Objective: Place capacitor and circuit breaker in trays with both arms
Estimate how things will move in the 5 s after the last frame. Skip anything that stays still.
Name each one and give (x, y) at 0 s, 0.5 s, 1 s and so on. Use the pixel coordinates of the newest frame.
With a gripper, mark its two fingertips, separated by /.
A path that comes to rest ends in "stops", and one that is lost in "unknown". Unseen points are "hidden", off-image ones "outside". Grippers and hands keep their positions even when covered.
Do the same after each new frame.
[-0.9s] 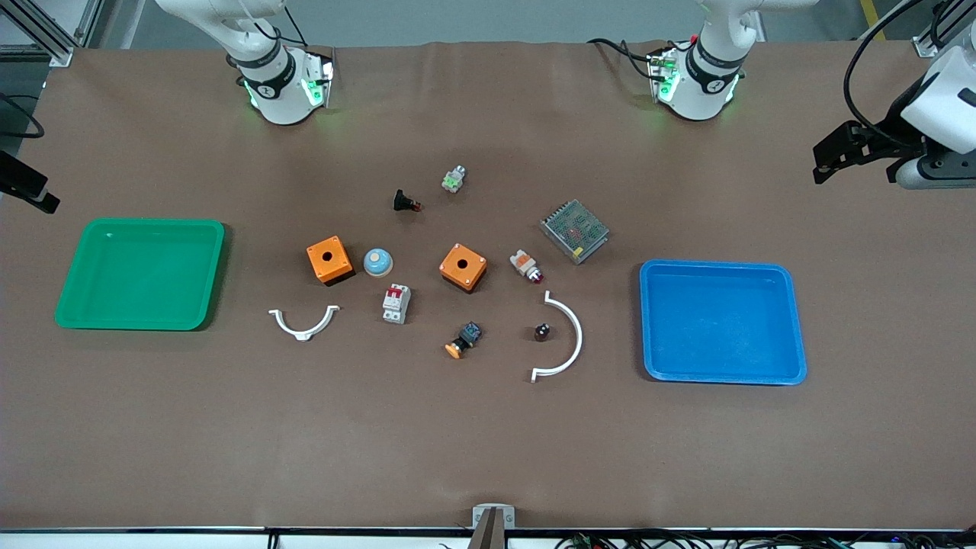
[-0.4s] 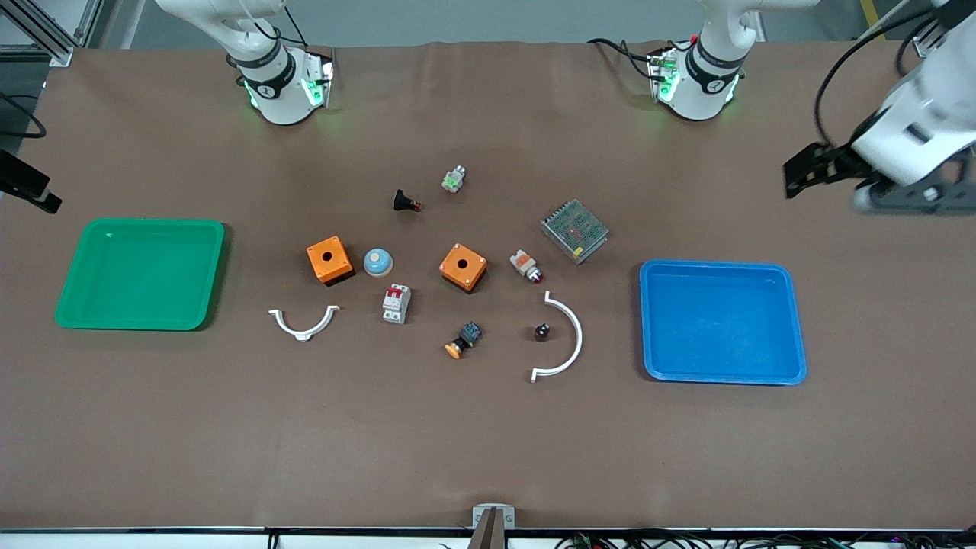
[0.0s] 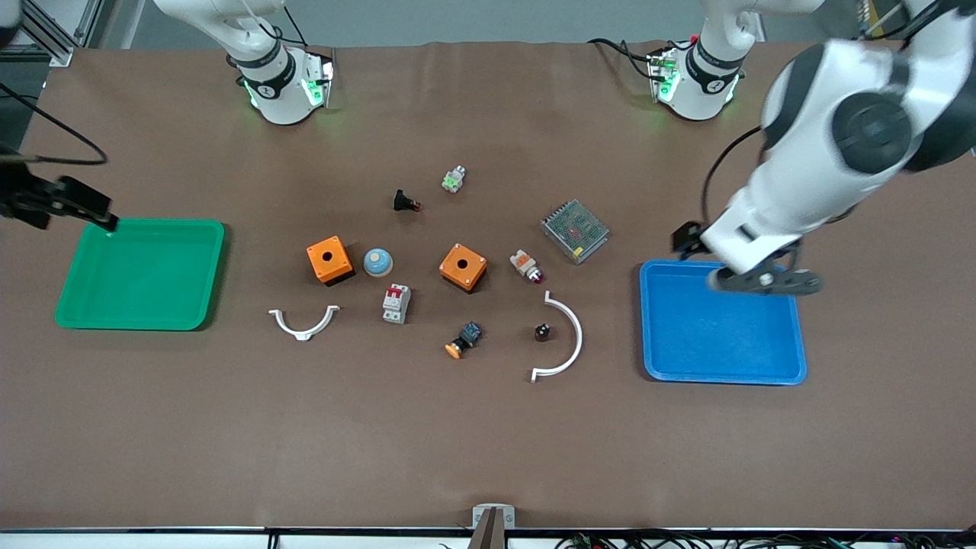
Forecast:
small black capacitor: (541, 331) hidden hidden hidden hidden (666, 339) (717, 319) (716, 309) (721, 317) stops
white and red circuit breaker: (396, 303) (396, 303) (396, 303) (396, 303) (397, 303) (399, 303) (377, 299) (212, 274) (128, 266) (123, 270) (138, 276)
robot's left gripper: (682, 256)/(739, 259) (569, 318)/(616, 314) (527, 329)/(561, 325) (531, 331)/(550, 329) (555, 349)/(571, 347) (670, 349)/(687, 347) (728, 328)/(744, 327) (719, 318)/(734, 317) (730, 335)/(772, 331) (807, 310)/(864, 301) (843, 232)/(912, 226)
robot's right gripper: (53, 224)/(116, 226) (211, 274)/(266, 266) (339, 292)/(385, 292) (363, 296)/(404, 296) (376, 296)/(416, 299) (391, 301)/(409, 303) (374, 296)/(391, 298) (202, 267)/(222, 269) (102, 258)/(120, 259) (115, 267)/(131, 268) (125, 273)/(141, 273)

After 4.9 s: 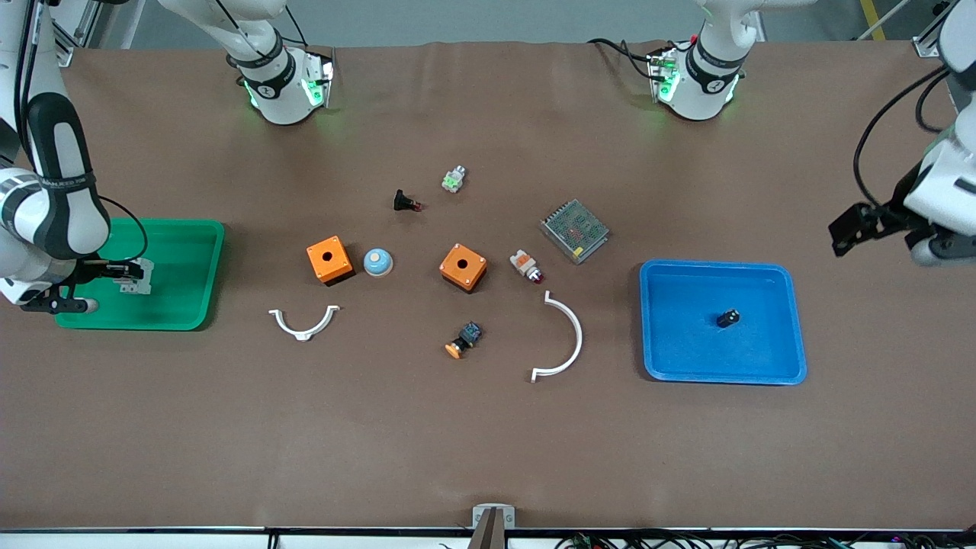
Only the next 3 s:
robot's left gripper: (839, 252)/(905, 245) (833, 197)/(898, 194) (825, 189)/(890, 187) stops
robot's right gripper: (123, 273)/(139, 274) (120, 271)/(144, 272) (91, 267)/(132, 268) (127, 253)/(171, 255) (81, 234)/(133, 236) (14, 225)/(76, 227) (14, 224)/(77, 226)

